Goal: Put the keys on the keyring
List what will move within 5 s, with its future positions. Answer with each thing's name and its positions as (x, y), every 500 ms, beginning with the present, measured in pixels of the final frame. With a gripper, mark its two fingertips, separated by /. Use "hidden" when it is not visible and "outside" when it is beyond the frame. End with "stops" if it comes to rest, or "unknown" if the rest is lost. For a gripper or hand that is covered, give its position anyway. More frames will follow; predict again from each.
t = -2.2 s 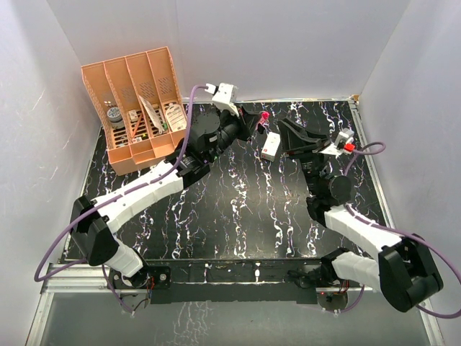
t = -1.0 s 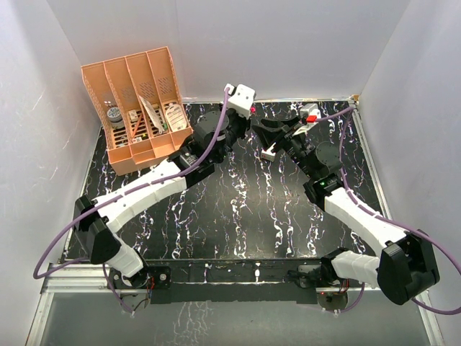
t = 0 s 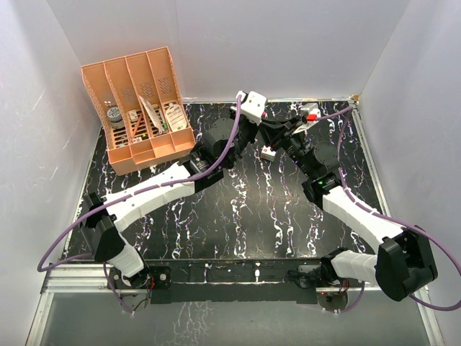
keyring with pink strap: (264, 118) hidden hidden (278, 120) hidden hidden (258, 133) (256, 134) (255, 139) (252, 143) (254, 144)
black-headed key: hidden hidden hidden hidden hidden hidden hidden (248, 140) (247, 145) (246, 148) (251, 150)
robot's left gripper: (256, 111)/(257, 112) (255, 112)/(256, 112) (257, 113)/(258, 114) (262, 117)/(263, 118) (262, 120)/(263, 120) (258, 126)/(259, 127) (241, 124)/(242, 125) (242, 129)/(243, 129) (239, 131)/(240, 131) (240, 137)/(240, 137) (245, 142)/(246, 142)
robot's right gripper: (256, 121)/(259, 119) (259, 119)/(259, 118) (262, 119)/(262, 119) (266, 121)/(267, 121) (267, 122)/(269, 121) (272, 121)/(284, 117) (270, 121)/(285, 115) (259, 132)/(274, 121) (258, 138)/(270, 127) (255, 138)/(264, 130) (252, 140)/(259, 132)

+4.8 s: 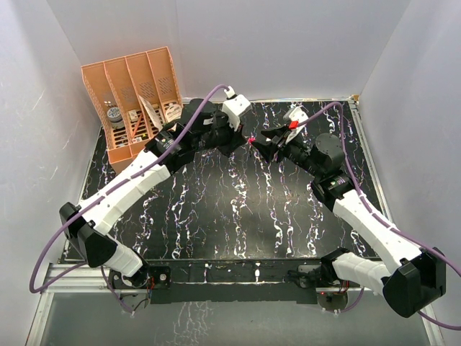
robot's left gripper: (245, 140)/(245, 140) (246, 142)/(247, 142) (248, 142)/(249, 142) (249, 141)/(250, 142) (248, 138)/(249, 139) (244, 133)/(249, 138) (230, 124)/(238, 130) (203, 121)/(216, 128) (193, 117)/(218, 129) (197, 118)/(224, 132) (214, 119)/(236, 136)
robot's right gripper: (252, 140)/(260, 132) (251, 139)/(257, 133) (250, 139)/(255, 134) (251, 138)/(252, 137) (252, 137)/(252, 137) (252, 133)/(253, 133) (256, 133)/(256, 132) (258, 131)/(259, 130) (257, 127)/(258, 127) (253, 130)/(253, 129) (253, 133)/(253, 133)

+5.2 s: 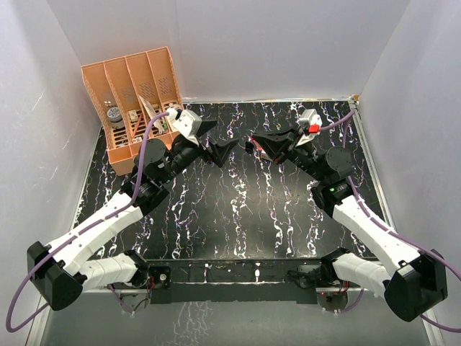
robot's left gripper: (217, 121)/(237, 137) (218, 119)/(237, 136) (209, 117)/(229, 134) (207, 119)/(228, 136) (207, 119)/(227, 136) (201, 118)/(223, 134) (203, 117)/(225, 132) (204, 116)/(226, 130) (205, 116)/(225, 131) (217, 118)/(234, 135) (231, 123)/(244, 140)

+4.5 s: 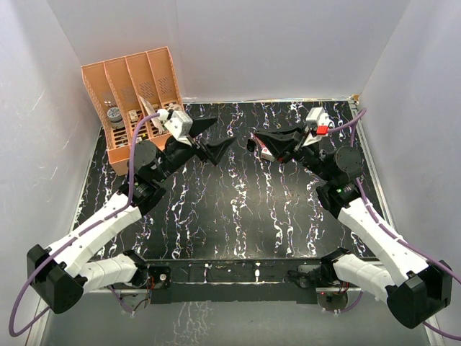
keyring with pink strap: (258, 141) (257, 142) (256, 143) (256, 142) (256, 142) (256, 141) (251, 138) (244, 129) (244, 131) (242, 137) (241, 139)
black-headed key: (251, 145) (250, 147) (250, 148) (249, 149) (250, 148) (249, 146) (248, 143) (245, 133) (243, 131) (242, 137) (242, 138)
robot's left gripper: (217, 118)/(234, 135) (231, 123)/(244, 140) (238, 123)/(247, 138) (244, 125)/(248, 133) (248, 129)/(250, 132) (250, 129)/(251, 130) (249, 128)/(249, 129) (240, 114)/(241, 114) (240, 116)/(241, 117) (240, 123)/(241, 123) (240, 124)/(241, 124)
robot's right gripper: (256, 131)/(256, 131) (255, 132)/(255, 131) (254, 134)/(254, 134) (253, 135)/(254, 134) (253, 135)/(253, 135) (253, 134)/(254, 134) (253, 134)/(258, 126) (258, 131)/(264, 125) (253, 133)/(259, 128) (249, 134)/(253, 131) (246, 135)/(249, 132)

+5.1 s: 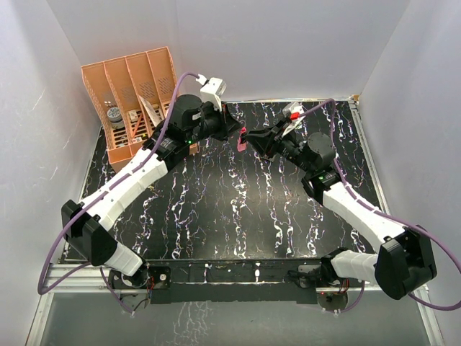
keyring with pink strap: (241, 139) (241, 140) (241, 142) (243, 144) (247, 144) (251, 142) (254, 142) (255, 145) (252, 153) (250, 158) (249, 158)
black-headed key: (243, 138) (243, 139) (243, 141) (245, 142) (249, 143) (251, 144) (253, 145) (254, 148) (252, 154) (251, 158) (251, 159)
robot's left gripper: (241, 124)/(242, 125) (243, 127)/(244, 127) (243, 128)/(244, 128) (243, 130)/(244, 130) (244, 130)/(245, 130) (248, 134)/(249, 135) (250, 136)/(251, 136) (250, 140)/(251, 140) (248, 146)/(249, 146) (247, 149)/(248, 150) (247, 149)/(248, 150)
robot's right gripper: (245, 135)/(248, 132) (244, 136)/(246, 134) (244, 135)/(246, 134) (246, 134)/(246, 134) (248, 133)/(248, 133) (251, 135)/(251, 135) (252, 136)/(253, 136) (253, 140)/(254, 139) (258, 135)/(265, 130) (254, 142)/(259, 136) (250, 146)/(254, 141)

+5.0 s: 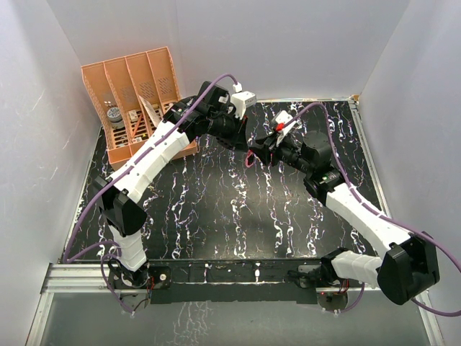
keyring with pink strap: (249, 158) (252, 158) (254, 159) (253, 158) (254, 156) (256, 153) (254, 149) (252, 146) stops
black-headed key: (251, 159) (251, 159) (251, 160) (251, 160) (252, 157) (254, 154) (254, 149) (252, 147) stops
robot's left gripper: (247, 149)/(248, 150) (248, 150)/(248, 151) (248, 150)/(248, 151) (248, 150)/(248, 150) (245, 145)/(250, 149) (218, 123)/(233, 131) (202, 123)/(221, 130) (200, 123)/(216, 129) (223, 139)/(233, 145) (226, 127)/(236, 134) (237, 134)/(246, 140)
robot's right gripper: (250, 146)/(254, 141) (249, 147)/(252, 143) (248, 146)/(250, 145) (249, 145)/(249, 145) (251, 143)/(251, 143) (253, 140)/(254, 140) (255, 133)/(255, 132) (252, 132)/(253, 132) (255, 130)/(255, 130) stops

